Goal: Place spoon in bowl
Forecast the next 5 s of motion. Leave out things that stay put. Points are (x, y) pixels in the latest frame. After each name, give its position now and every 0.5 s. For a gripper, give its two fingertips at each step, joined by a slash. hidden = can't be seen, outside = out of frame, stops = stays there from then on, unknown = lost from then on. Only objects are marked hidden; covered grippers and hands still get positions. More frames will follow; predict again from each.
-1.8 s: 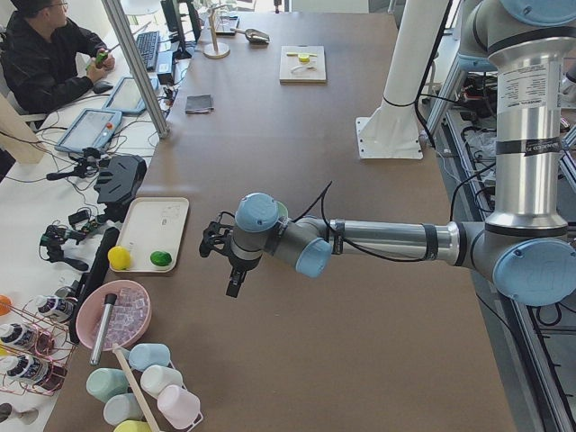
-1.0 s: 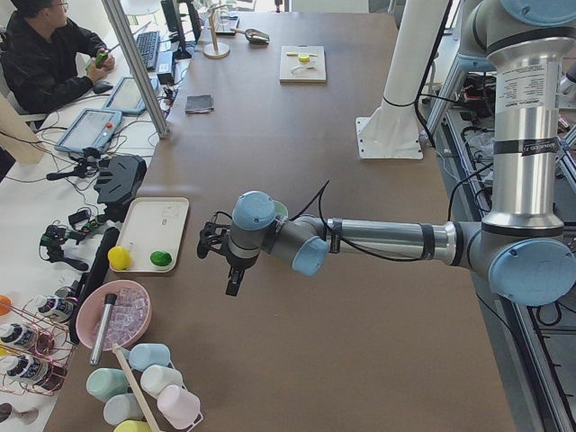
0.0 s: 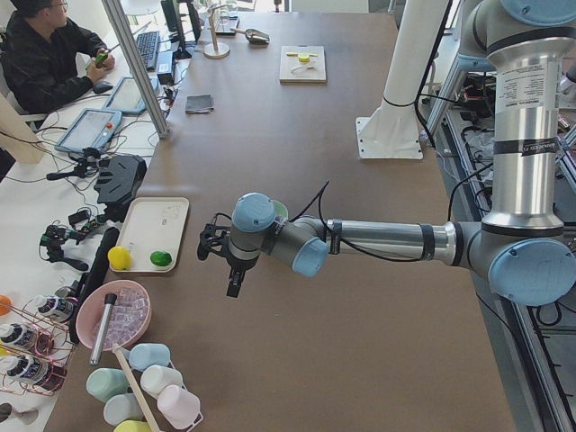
light green bowl: (269, 217) (269, 217) (269, 217) (269, 217) (269, 217) (269, 217) (269, 217) (269, 217) (265, 193) (259, 156) (258, 135)
robot's left gripper: (232, 291)/(240, 262) (234, 294)/(241, 264) (231, 281)/(241, 253) (233, 247)/(243, 223) (245, 227)/(251, 205) (248, 238)/(254, 216) (258, 244)/(264, 223) (267, 238)/(268, 234) (272, 224)/(273, 223) (261, 176)/(261, 175) (258, 135)/(258, 134)

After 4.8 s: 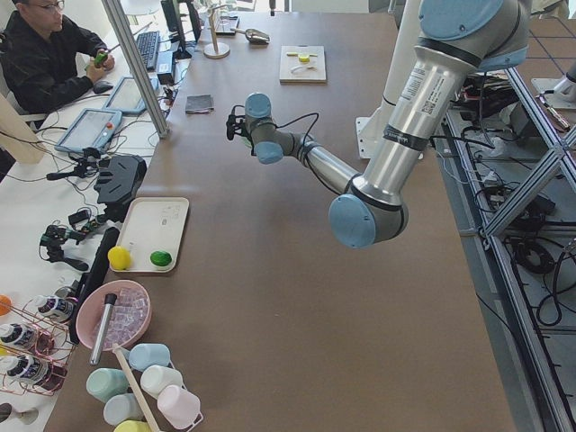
light green bowl: (256, 137) (261, 134) (267, 130) (273, 127) stops
robot's left gripper: (256, 151)/(256, 150) (263, 131)/(263, 130) (271, 137)/(271, 136) (270, 131)/(272, 121) (260, 127)/(264, 110) (254, 139)/(260, 123) (255, 145)/(261, 128) stops
robot's right gripper: (270, 13)/(272, 6) (272, 20)/(272, 14) (277, 27)/(276, 21) (282, 34)/(279, 27) (287, 43)/(282, 36) (293, 56)/(287, 49) (296, 64)/(289, 56) (297, 68)/(290, 60) (296, 69)/(292, 64) (294, 67)/(293, 66) (289, 60)/(288, 58)

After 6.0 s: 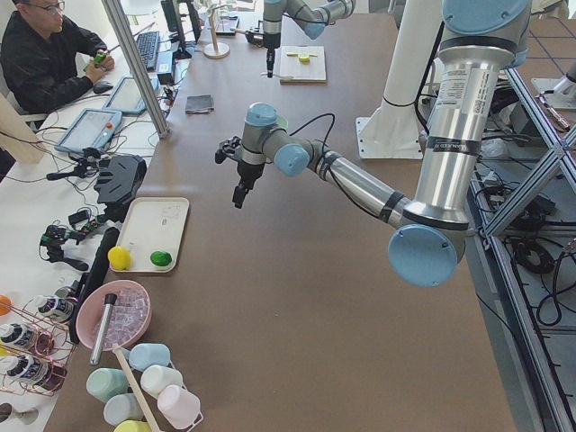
white spoon: (278, 77) (269, 96) (266, 108) (266, 116) (266, 121) (266, 125) stops
robot's left gripper: (238, 207)/(249, 190) (234, 227)/(247, 208) (234, 232)/(247, 213) (232, 234)/(244, 214) (230, 234)/(243, 214) (230, 235)/(242, 215) (228, 232)/(240, 213) (225, 243)/(235, 220) (234, 270)/(242, 243) (239, 292)/(246, 263) (243, 299)/(249, 269)
robot's right gripper: (264, 74)/(265, 72) (255, 93)/(256, 92) (249, 107)/(250, 105) (249, 112)/(249, 110) (253, 116)/(253, 114) (252, 116)/(254, 111) (251, 92)/(254, 82) (260, 48)/(260, 39) (265, 17)/(265, 10) (270, 7)/(271, 0) (272, 5)/outside

